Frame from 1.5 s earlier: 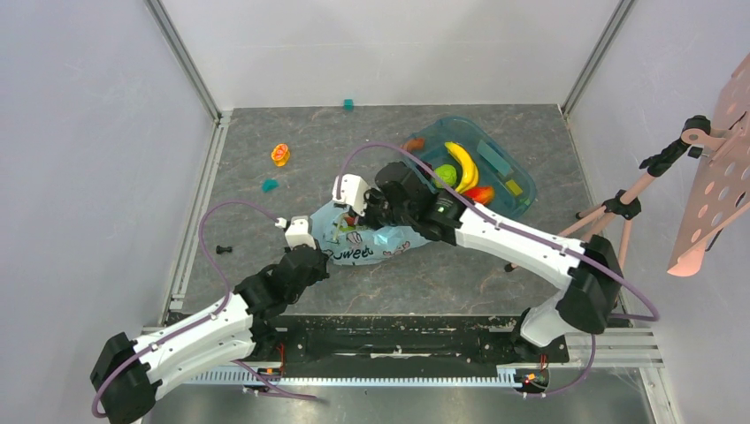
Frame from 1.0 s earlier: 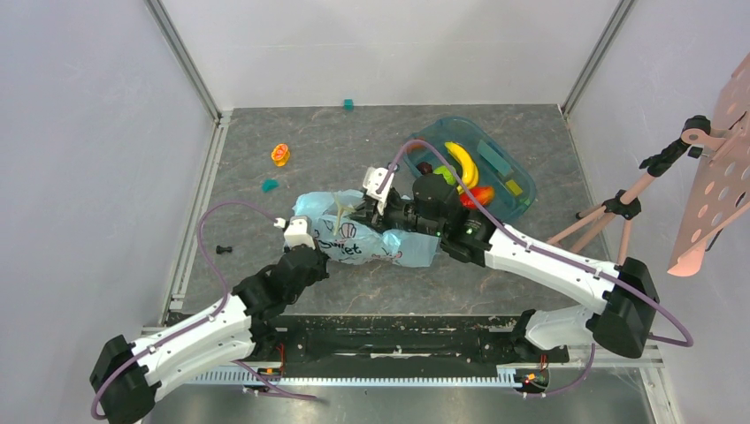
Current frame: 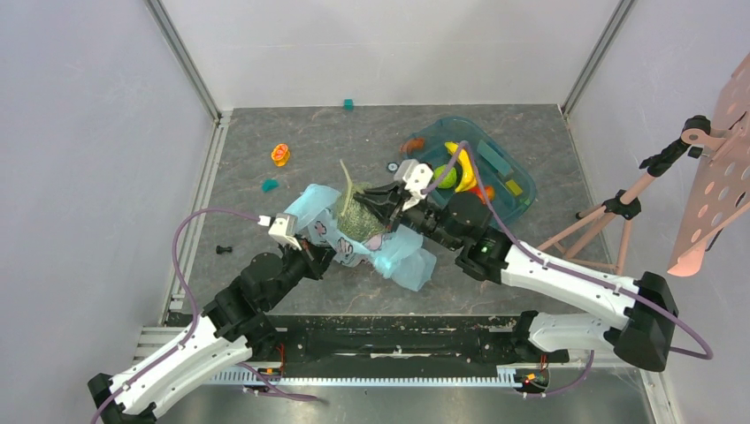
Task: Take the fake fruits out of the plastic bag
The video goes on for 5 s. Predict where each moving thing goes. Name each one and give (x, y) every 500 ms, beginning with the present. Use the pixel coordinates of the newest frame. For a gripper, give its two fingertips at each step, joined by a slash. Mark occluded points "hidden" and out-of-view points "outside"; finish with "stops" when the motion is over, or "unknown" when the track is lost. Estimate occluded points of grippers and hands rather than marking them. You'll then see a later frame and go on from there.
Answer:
light blue plastic bag: (361, 237) (362, 242) (363, 247) (364, 252) (367, 252) (370, 252) (370, 252) (370, 252) (373, 253) (372, 261) (376, 265)
netted green melon with stem: (361, 214) (397, 199) (432, 184) (469, 172) (483, 184) (495, 196) stops
dark purple grapes: hidden hidden hidden (380, 241) (380, 241) (380, 241) (380, 241) (380, 241) (380, 241) hidden (382, 257)
robot's left gripper: (338, 246)/(338, 246) (337, 246)/(337, 246) (328, 240)/(328, 240) (309, 217)/(309, 217) (332, 209)/(332, 209) (337, 216)/(337, 216) (340, 216)/(340, 216) (348, 222)/(348, 222) (354, 226)/(354, 226) (365, 245)/(365, 245) (366, 257)/(366, 257)
robot's right gripper: (354, 194)/(355, 192) (358, 183)/(359, 181) (402, 120)/(403, 119) (472, 140)/(472, 140) (501, 157)/(502, 157) (500, 169)/(502, 169) (491, 159)/(522, 159) (415, 164)/(435, 152) (357, 220)/(360, 214) (357, 243)/(359, 241) (383, 257)/(384, 255)

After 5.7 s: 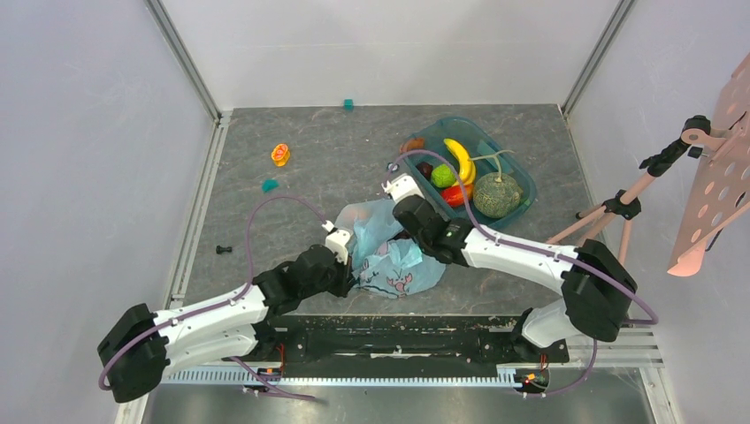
robot's left gripper: (359, 278)/(359, 278) (357, 275)/(357, 275) (352, 245)/(352, 245) (384, 264)/(384, 264) (393, 282)/(393, 282) (387, 302)/(387, 302) (384, 297)/(384, 297) (376, 280)/(376, 280) (371, 253)/(371, 253) (354, 210)/(354, 210) (352, 210)/(352, 210)
robot's right gripper: (418, 219)/(420, 218) (398, 213)/(402, 208) (383, 238)/(384, 237) (410, 270)/(410, 270) (414, 272)/(414, 272) (393, 272)/(393, 272) (395, 295)/(395, 295) (418, 302)/(418, 302) stops

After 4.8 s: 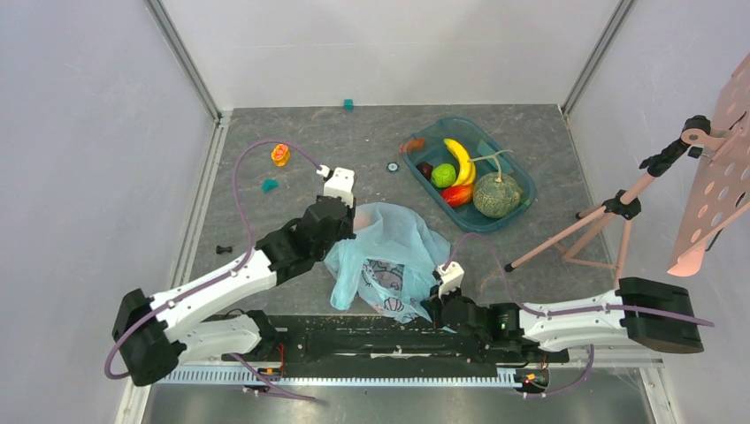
light blue plastic bag: (388, 261) (388, 264) (387, 265) (387, 265) (385, 262) (383, 258) (380, 256) (375, 257) (371, 253) (367, 249) (362, 243)
reddish peach: (357, 220) (357, 220) (357, 220) (357, 220) (357, 219) (356, 218) (355, 215) (355, 213) (354, 209) (353, 203) (353, 198)
robot's left gripper: (353, 210)/(353, 210) (385, 240)/(385, 240) (388, 277)/(388, 277) (384, 288)/(384, 288) (372, 288)/(372, 288) (359, 285)/(359, 285) (348, 284)/(348, 284) (341, 282)/(341, 282) (338, 283)/(338, 283) stops
robot's right gripper: (421, 302)/(421, 302) (397, 281)/(397, 281) (399, 277)/(399, 277) (396, 277)/(396, 277) (385, 255)/(385, 255) (378, 228)/(378, 228) (358, 250)/(364, 244) (338, 261)/(358, 245) (331, 255)/(357, 237) (332, 247)/(359, 232) (329, 234)/(350, 225)

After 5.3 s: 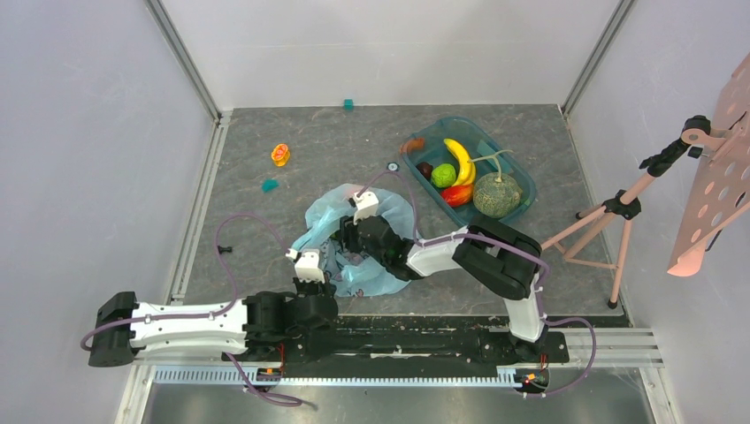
light blue plastic bag: (359, 240) (358, 241) (358, 242) (358, 242) (363, 241) (369, 242) (376, 247) (384, 253) stops
green apple: (342, 239) hidden hidden hidden hidden hidden hidden (377, 265) (394, 245) (413, 218) (433, 191)
reddish peach: (354, 194) (355, 195) (355, 195) (356, 196) (351, 197) (349, 201) (350, 209) (352, 217) stops
robot's left gripper: (334, 285)/(334, 285) (331, 283)/(331, 283) (323, 221)/(323, 221) (320, 184)/(320, 184) (334, 197)/(334, 197) (341, 215)/(341, 215) (346, 225)/(346, 225) (342, 234)/(342, 234) (341, 238)/(341, 238) (337, 234)/(337, 234) (331, 232)/(331, 232)
robot's right gripper: (337, 232)/(349, 227) (349, 233)/(360, 228) (346, 238)/(356, 232) (344, 244)/(357, 235) (335, 237)/(357, 223) (337, 245)/(359, 228) (338, 251)/(356, 235) (357, 266)/(374, 250) (372, 269)/(389, 250) (387, 250)/(409, 232) (420, 199)/(446, 189)

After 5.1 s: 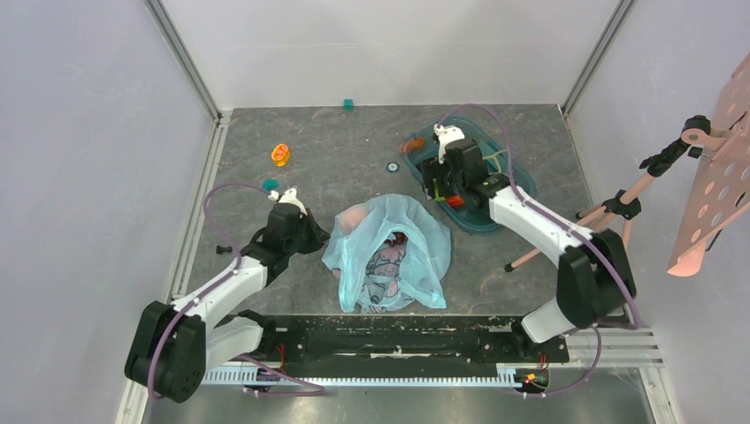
green apple: (437, 185) (434, 170) (430, 155) stops
reddish peach: (353, 218) (353, 218) (353, 218) (353, 218) (353, 218) (353, 218) (354, 220) (355, 232) (356, 243) (359, 254) (365, 268)
robot's left gripper: (329, 235)/(329, 235) (323, 232)/(325, 232) (312, 233)/(324, 227) (312, 217)/(326, 209) (315, 207)/(332, 198) (335, 197)/(351, 188) (353, 208)/(369, 201) (350, 219)/(365, 214) (353, 229)/(367, 225) (354, 235)/(367, 231) (355, 239)/(368, 236)
robot's right gripper: (426, 187)/(451, 180) (422, 150)/(446, 144) (417, 154)/(440, 147) (418, 156)/(444, 148) (426, 163)/(453, 155) (417, 207)/(445, 193) (402, 264)/(409, 250) (391, 274)/(397, 265) (373, 263)/(382, 252) (357, 277)/(371, 253) (348, 274)/(366, 248)

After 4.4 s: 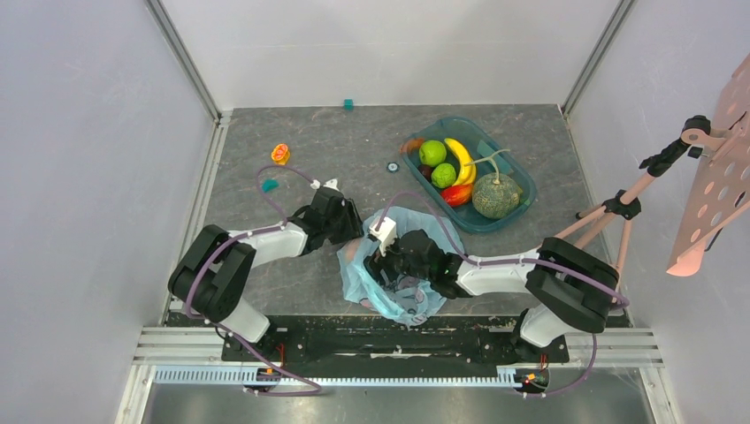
light blue plastic bag: (398, 264) (391, 266) (389, 266) (394, 266) (403, 265) (419, 261) stops
reddish peach: (356, 249) (366, 268) (363, 269) (369, 272) (378, 275) (397, 276) (407, 280) (409, 279) (408, 279) (409, 278) (416, 270)
robot's left gripper: (354, 235)/(367, 231) (355, 239)/(368, 235) (357, 241)/(369, 237) (358, 242)/(369, 239) (364, 246)/(369, 245) (363, 249)/(363, 249) (346, 252)/(362, 246) (349, 266)/(363, 260) (360, 264)/(369, 259) (362, 259)/(362, 259) (338, 248)/(338, 248)
robot's right gripper: (360, 273)/(374, 253) (350, 274)/(368, 248) (345, 273)/(363, 247) (346, 274)/(362, 250) (362, 278)/(379, 254) (381, 276)/(399, 253) (388, 282)/(407, 260) (385, 279)/(405, 258) (384, 282)/(402, 260) (386, 282)/(405, 261) (401, 285)/(421, 264)

